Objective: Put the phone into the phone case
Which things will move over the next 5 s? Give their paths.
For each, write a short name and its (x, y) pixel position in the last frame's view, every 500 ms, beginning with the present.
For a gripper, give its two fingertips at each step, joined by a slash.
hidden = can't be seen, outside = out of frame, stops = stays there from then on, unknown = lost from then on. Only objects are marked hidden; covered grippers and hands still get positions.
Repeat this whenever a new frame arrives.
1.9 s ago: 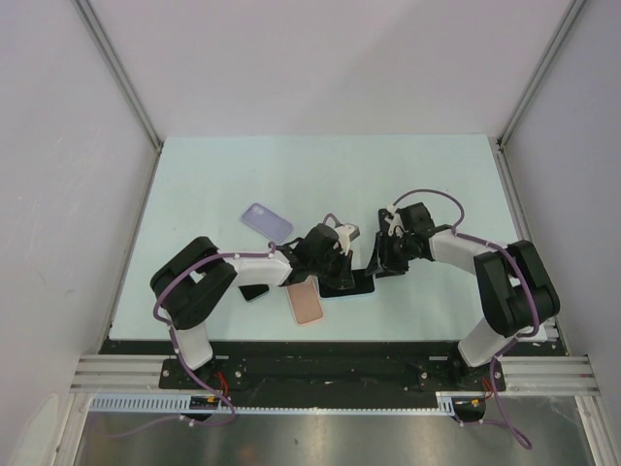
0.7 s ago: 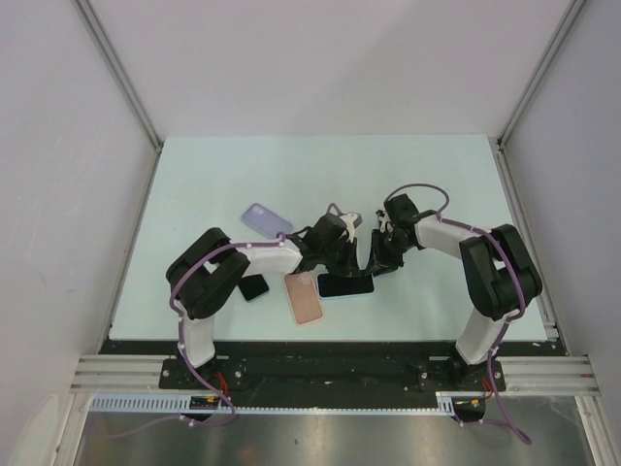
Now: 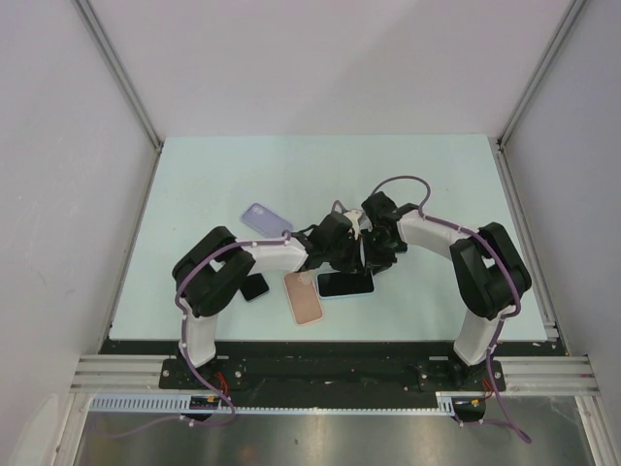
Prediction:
phone in light blue case: (346, 283) (346, 283) (346, 283) (346, 283) (346, 283) (349, 284) (370, 290) (388, 295) (394, 297) stops
robot's left gripper: (361, 270)/(361, 270) (347, 272)/(347, 272) (322, 266)/(329, 268) (309, 271)/(321, 272) (315, 275)/(325, 276) (321, 276)/(330, 278) (340, 285)/(349, 287) (361, 286)/(369, 288) (352, 276)/(364, 280) (294, 243)/(319, 250) (270, 259)/(295, 270)
robot's right gripper: (367, 277)/(372, 277) (368, 273)/(372, 273) (370, 264)/(371, 264) (365, 245)/(386, 247) (362, 251)/(385, 253) (362, 252)/(385, 254) (362, 255)/(386, 258) (367, 254)/(391, 256) (368, 254)/(393, 255) (355, 252)/(376, 254) (350, 250)/(370, 252)

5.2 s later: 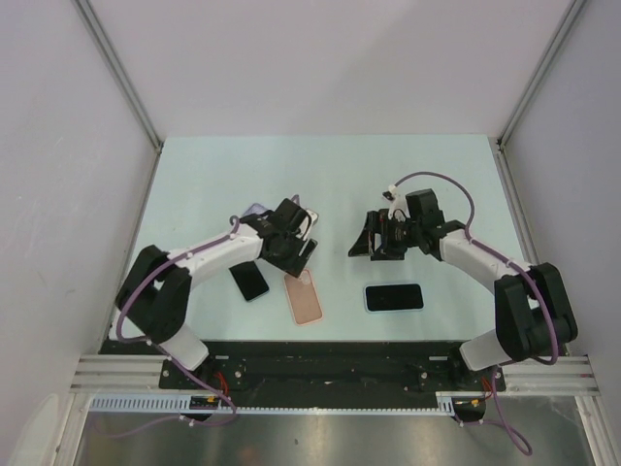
pink phone case: (303, 297) (303, 297) (318, 290) (321, 263) (329, 253) stops
robot's left gripper: (277, 261)/(298, 273) (294, 270)/(304, 277) (300, 270)/(300, 270) (298, 252)/(298, 252) (304, 248)/(304, 248) (299, 248)/(313, 245) (291, 234)/(315, 230) (253, 230)/(278, 225) (220, 255)/(242, 241) (220, 276)/(238, 260) (232, 274)/(247, 259)
robot's right gripper: (350, 253)/(370, 257) (351, 254)/(371, 259) (353, 254)/(373, 259) (357, 250)/(378, 256) (360, 245)/(382, 251) (362, 247)/(384, 252) (362, 246)/(384, 252) (342, 246)/(364, 248) (302, 257)/(322, 256) (278, 279)/(297, 277) (260, 272)/(278, 270)

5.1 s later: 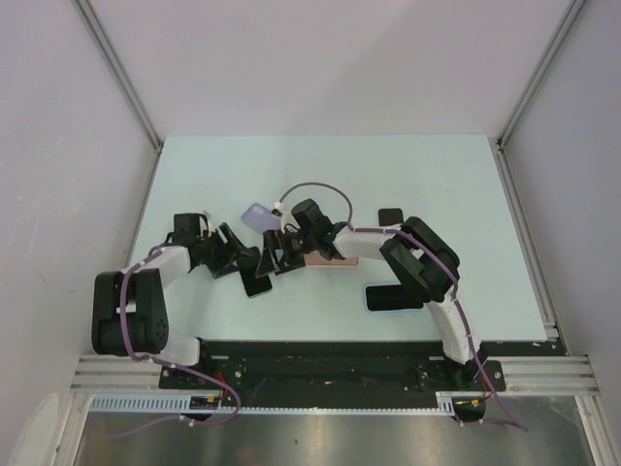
black phone: (254, 272) (261, 274) (268, 276) (268, 276) (268, 276) (269, 274) (271, 273) (271, 270) (271, 266) (268, 259) (269, 239)
robot's left gripper: (237, 269)/(252, 255) (265, 255)/(281, 244) (256, 256)/(273, 245) (230, 262)/(247, 248) (232, 289)/(249, 274) (239, 291)/(254, 276) (246, 282)/(258, 267) (251, 274)/(263, 263) (262, 267)/(265, 265) (262, 252)/(263, 251) (261, 230)/(262, 229)
robot's right gripper: (257, 276)/(275, 273) (249, 287)/(267, 283) (249, 277)/(267, 270) (280, 246)/(299, 241) (282, 252)/(301, 250) (270, 249)/(290, 247) (273, 254)/(291, 253) (274, 257)/(292, 257) (276, 258)/(293, 260) (278, 257)/(296, 259) (300, 212)/(315, 216)

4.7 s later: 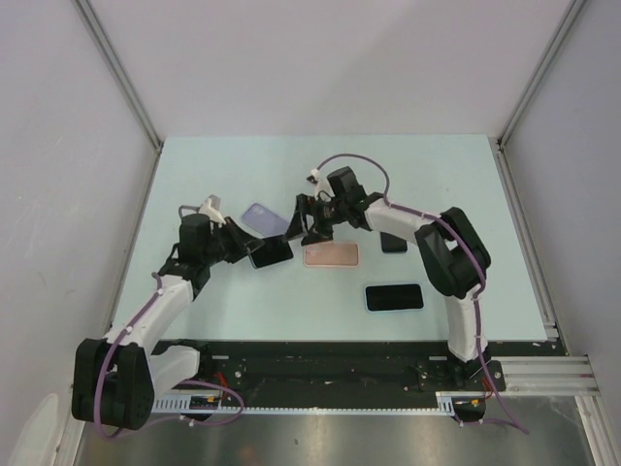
black phone: (266, 252) (273, 226) (284, 204) (286, 209) (288, 215) (290, 219) (297, 220) (315, 216) (358, 219) (382, 228) (383, 227)
robot's left gripper: (260, 242)/(261, 241) (266, 214)/(267, 214) (276, 191)/(276, 191) (276, 194)/(277, 194) (278, 202)/(278, 202) (278, 204)/(279, 205) (277, 207)/(279, 208) (269, 206)/(279, 206) (272, 230)/(285, 227) (293, 242)/(308, 243) (300, 249)/(306, 250)
robot's right gripper: (285, 239)/(302, 243) (316, 206)/(328, 209) (308, 211)/(309, 210) (302, 215)/(302, 215) (311, 207)/(310, 207) (303, 215)/(303, 215) (304, 217)/(304, 217) (326, 214)/(327, 214) (367, 217)/(368, 217) (392, 226)/(392, 227) (394, 226)/(394, 226)

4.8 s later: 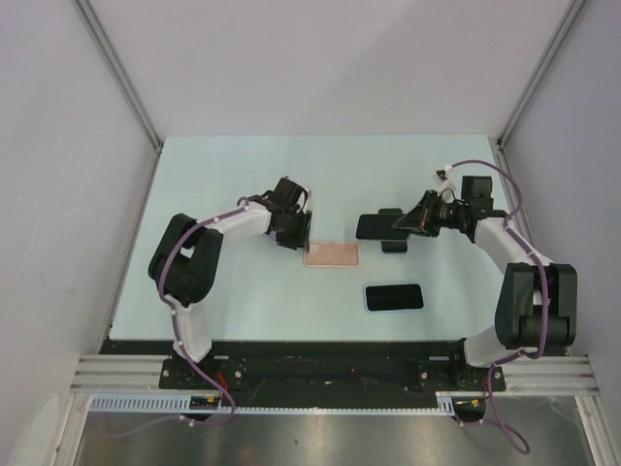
pink phone case: (331, 254) (329, 258) (311, 278) (308, 280) stops
black phone: (384, 227) (381, 226) (365, 230) (361, 229) (348, 236) (334, 244) (320, 251) (311, 263) (308, 271) (306, 275) (303, 277)
robot's left gripper: (298, 248)/(308, 249) (305, 249)/(305, 249) (285, 271)/(285, 271) (271, 273)/(291, 271) (276, 263)/(304, 261) (276, 247)/(303, 246) (262, 234)/(289, 237) (260, 237)/(287, 240) (263, 242)/(289, 244) (263, 248)/(289, 250) (265, 256)/(290, 257)
robot's right gripper: (394, 226)/(395, 226) (392, 225)/(393, 225) (375, 228)/(376, 228) (371, 227)/(371, 228) (371, 227)/(371, 227) (358, 234)/(358, 235) (330, 247)/(331, 248) (318, 259)/(318, 259) (317, 269)/(317, 269) (316, 270)/(316, 271) (314, 276)/(314, 276)

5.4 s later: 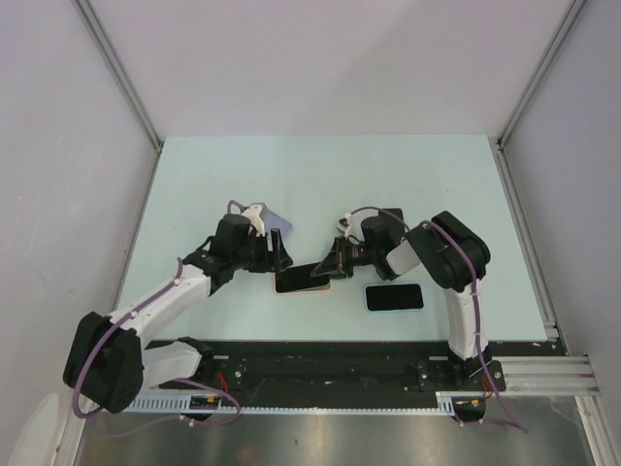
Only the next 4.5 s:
robot's left gripper: (270, 260)/(291, 261) (286, 277)/(289, 277) (294, 272)/(295, 272) (295, 270)/(296, 270) (295, 269)/(297, 269) (296, 269)/(297, 269) (296, 270)/(297, 270) (296, 271)/(297, 271) (295, 271)/(297, 271) (276, 276)/(287, 276)
robot's right gripper: (313, 276)/(313, 277) (313, 276)/(314, 277) (311, 274)/(314, 276) (307, 275)/(316, 277) (307, 278)/(320, 278) (313, 276)/(329, 274) (318, 274)/(334, 270) (368, 262)/(386, 258) (343, 264)/(358, 264) (328, 276)/(336, 276)

